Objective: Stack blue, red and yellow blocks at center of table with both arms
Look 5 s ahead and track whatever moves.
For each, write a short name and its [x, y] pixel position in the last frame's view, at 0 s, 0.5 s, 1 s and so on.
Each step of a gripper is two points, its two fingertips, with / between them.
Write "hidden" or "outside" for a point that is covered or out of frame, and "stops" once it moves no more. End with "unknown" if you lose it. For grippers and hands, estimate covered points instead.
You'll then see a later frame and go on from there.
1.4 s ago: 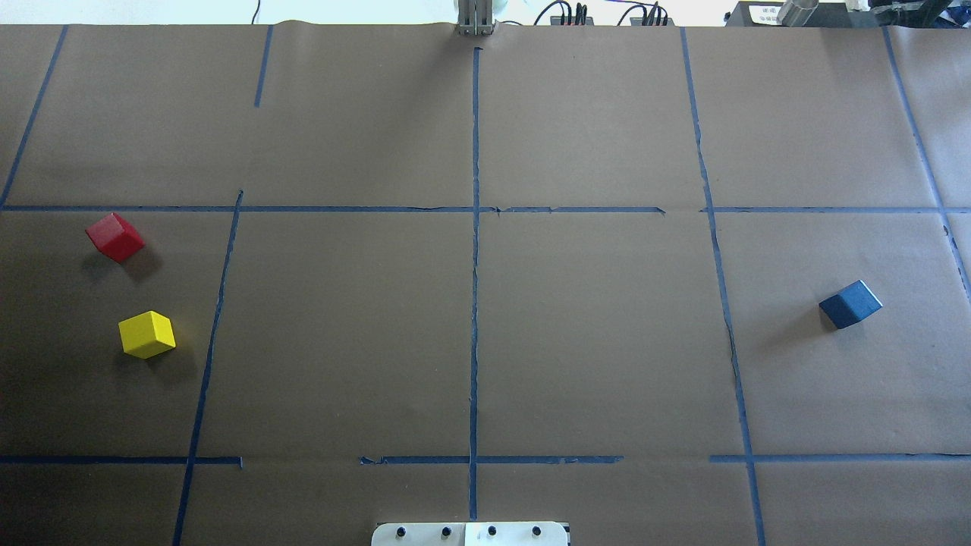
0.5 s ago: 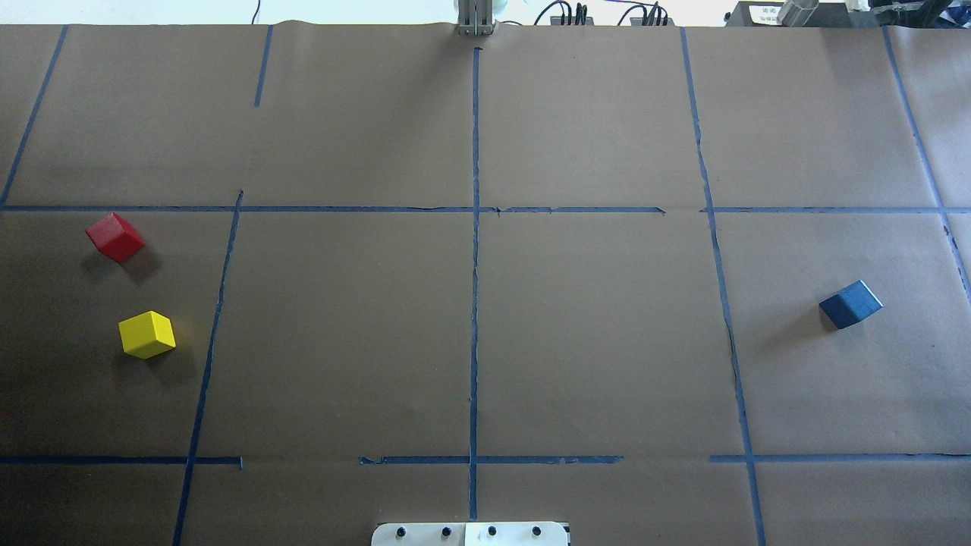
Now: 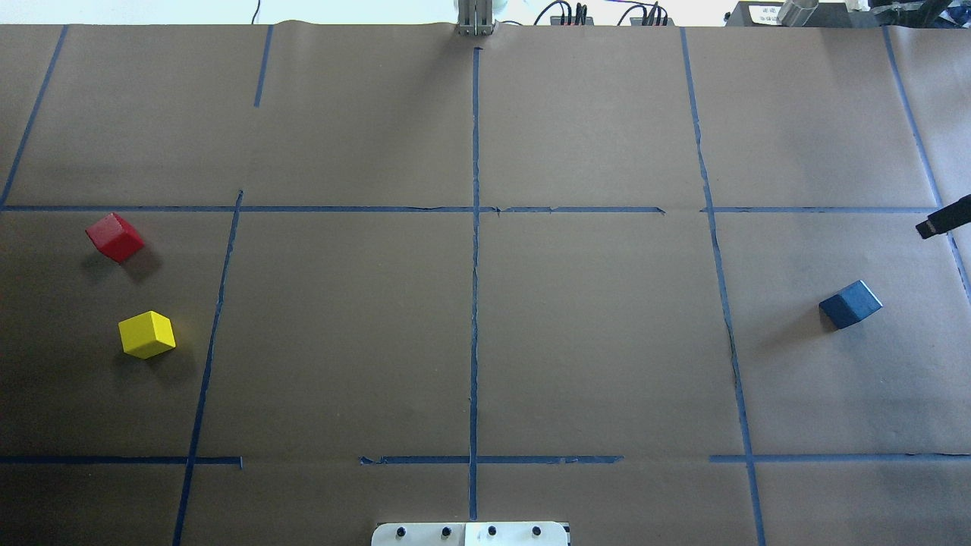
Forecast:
blue block: [851, 305] [851, 305] [851, 305] [851, 305] [821, 286] [717, 262] [609, 260] [536, 269] [473, 279] stops
robot's right gripper: [955, 211]/outside [889, 263]/[935, 238] [857, 296]/[902, 271] [858, 308]/[899, 285] [828, 283]/[854, 270] [731, 249]/[760, 242] [569, 248]/[601, 246] [478, 256]/[510, 259] [466, 273]/[498, 275] [450, 269]/[506, 271] [482, 197]/[540, 199]

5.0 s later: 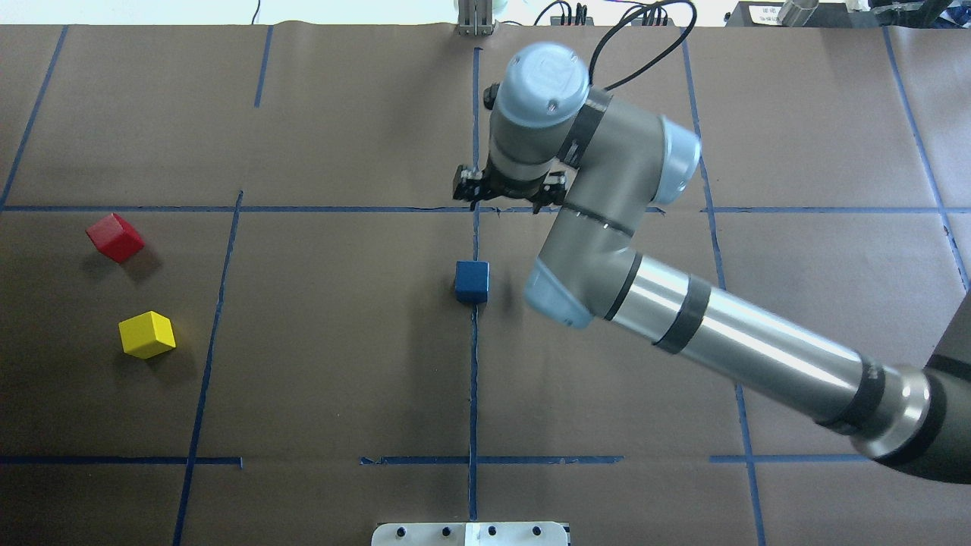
red block: [115, 237] [115, 237] [115, 237] [115, 237] [115, 237] [115, 237] [118, 235] [124, 231] [130, 228] [180, 224] [280, 221]
robot's left gripper: outside outside outside outside [36, 206]/[71, 237] [75, 218]/[104, 250] [93, 227]/[121, 258] [111, 237]/[136, 266] [124, 239]/[140, 257] [163, 218]/[188, 225] [276, 223]/[306, 222]
robot's right gripper: [473, 208]/[531, 210] [625, 119]/[685, 111] [878, 130]/[932, 107] outside outside outside outside stops

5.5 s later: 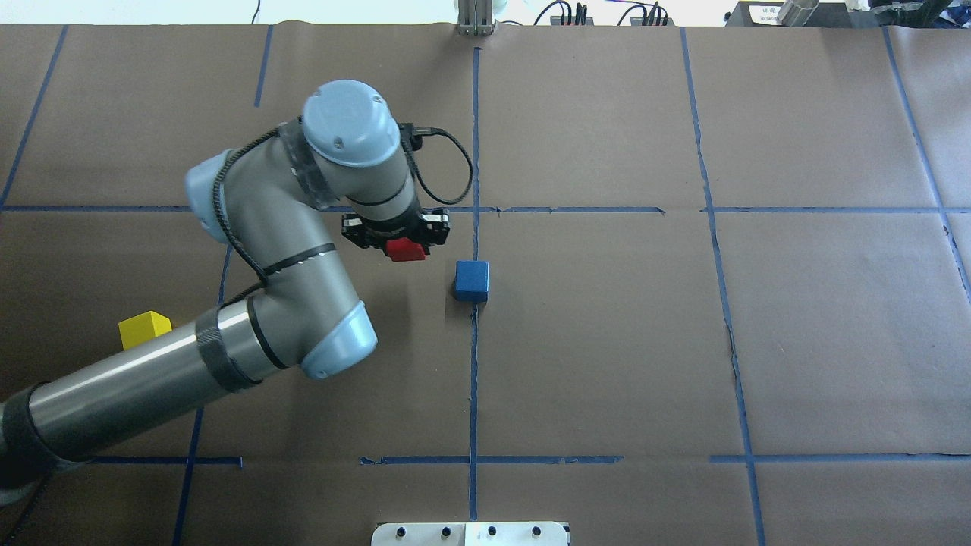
red block: [405, 241] [472, 265] stops
robot's left gripper: [386, 251]/[420, 249] [453, 276]/[488, 277] [457, 275]/[491, 278] [452, 278]/[486, 281] [454, 280]/[488, 283] [457, 279]/[492, 282] [453, 272]/[493, 276] [414, 228]/[472, 233] [235, 219]/[293, 228] [92, 274]/[158, 269] [102, 314]/[166, 297]

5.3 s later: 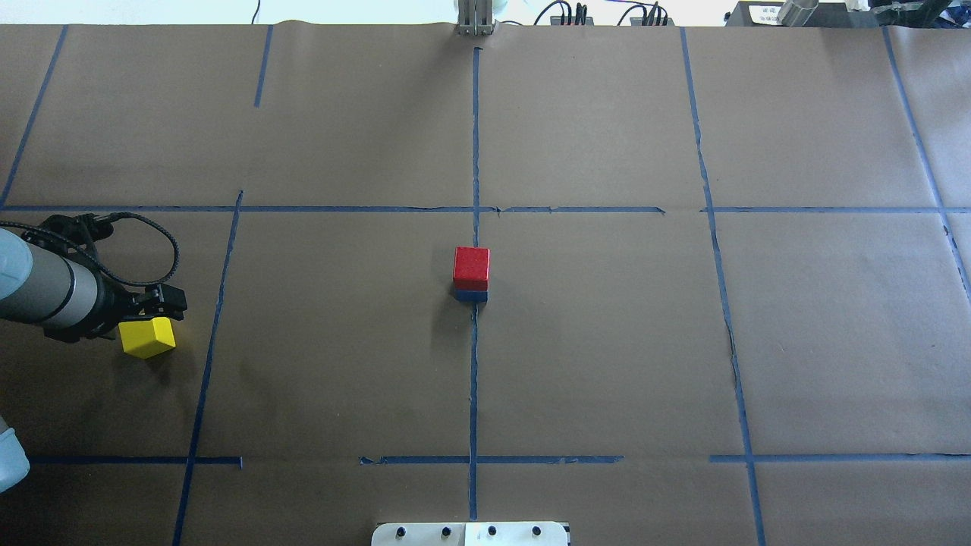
yellow block: [147, 334] [147, 334] [147, 335] [154, 338] [238, 311] [354, 274] [434, 246] [468, 234] [468, 247] [470, 257] [473, 262]
robot's left gripper: [118, 332]/[180, 314] [115, 339]/[177, 324] [121, 341]/[176, 329] [140, 343]/[175, 335] [215, 321]/[251, 315] [341, 278]/[377, 275] [425, 245]/[462, 243] [452, 236]/[489, 235] [452, 253]/[489, 252] [456, 265]/[493, 264] [458, 265]/[494, 265]

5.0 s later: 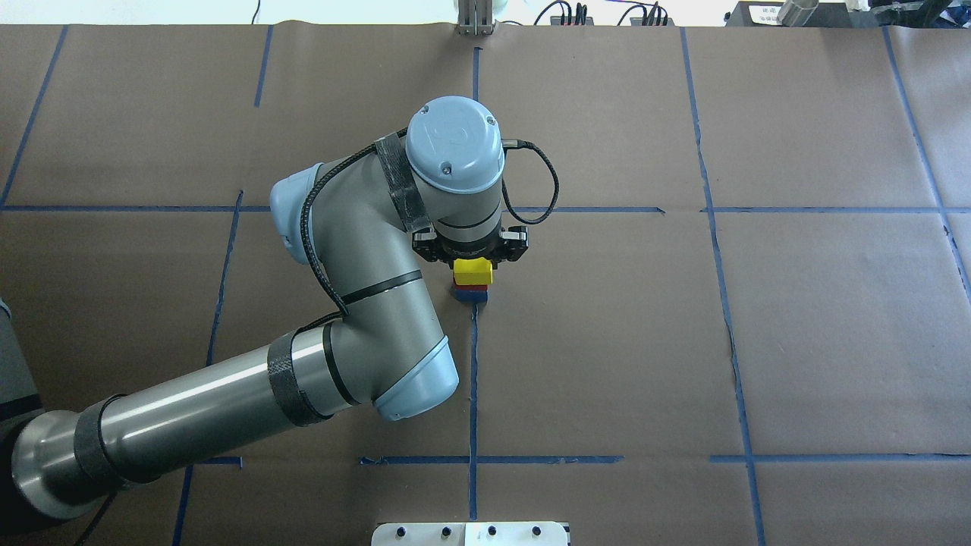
robot's left gripper: [458, 265]/[494, 265] [456, 264]/[493, 264] [453, 260]/[490, 260] [453, 260]/[493, 260] [438, 243]/[501, 243] [334, 212]/[401, 222] [97, 194]/[162, 212] outside outside outside outside

